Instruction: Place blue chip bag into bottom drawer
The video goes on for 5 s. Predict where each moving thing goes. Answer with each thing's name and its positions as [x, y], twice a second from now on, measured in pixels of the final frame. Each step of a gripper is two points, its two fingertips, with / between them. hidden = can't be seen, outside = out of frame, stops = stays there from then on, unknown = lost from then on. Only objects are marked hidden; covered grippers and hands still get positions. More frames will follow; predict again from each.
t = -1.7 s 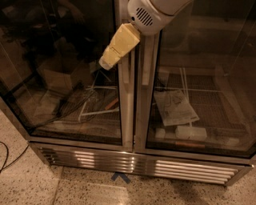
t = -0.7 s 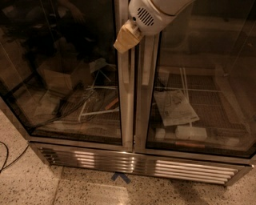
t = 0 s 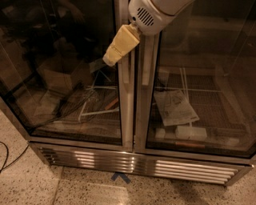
robot gripper with yellow fingers: [108, 63]/[110, 60] [109, 61]/[111, 58] [106, 63]/[108, 60] [105, 63]/[107, 60] [107, 59]/[109, 57] [110, 55]/[112, 52] [113, 52]/[114, 49] [109, 55]/[111, 53] [107, 56]/[109, 54] stops

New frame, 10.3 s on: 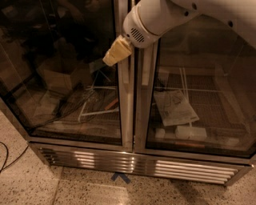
robot gripper with yellow fingers: [107, 63]/[109, 60] [108, 61]/[110, 59] [113, 55]/[114, 52] [115, 52]/[117, 49] [118, 50]/[119, 46] [119, 48]/[120, 44] [119, 48]/[120, 44] [119, 48]/[120, 44] [119, 48]/[120, 43] [116, 48]/[118, 43] [116, 49]/[118, 42]

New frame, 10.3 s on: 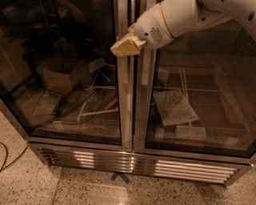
robot gripper with yellow fingers: [114, 52]/[118, 39] [115, 52]/[118, 40] [115, 52]/[118, 40] [115, 51]/[118, 41] [115, 51]/[119, 42] [116, 51]/[119, 43] [116, 51]/[119, 43] [116, 51]/[119, 44] stops

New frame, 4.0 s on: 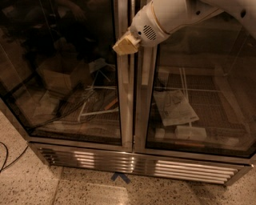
robot gripper with yellow fingers: [116, 51]/[119, 44] [117, 51]/[119, 45] [117, 51]/[119, 45] [116, 54]/[118, 49] [111, 63]/[113, 59] [106, 73]/[108, 70] [105, 76]/[107, 73] [99, 77]/[101, 74] [95, 79]/[98, 76] [93, 80]/[95, 78] [97, 81]/[99, 79]

